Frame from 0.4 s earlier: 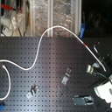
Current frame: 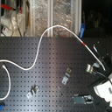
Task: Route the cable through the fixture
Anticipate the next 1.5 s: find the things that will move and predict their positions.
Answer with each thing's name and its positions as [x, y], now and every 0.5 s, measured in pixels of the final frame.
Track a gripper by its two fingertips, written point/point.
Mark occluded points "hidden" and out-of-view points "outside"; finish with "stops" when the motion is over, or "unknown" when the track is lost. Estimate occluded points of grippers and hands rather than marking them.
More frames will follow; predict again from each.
white cable with red mark: [42, 36] [42, 34] [43, 32] [43, 32]
robot's right gripper: [103, 42]/[104, 41] [98, 36]/[99, 35] [92, 31]/[93, 31] [94, 30]/[95, 29]

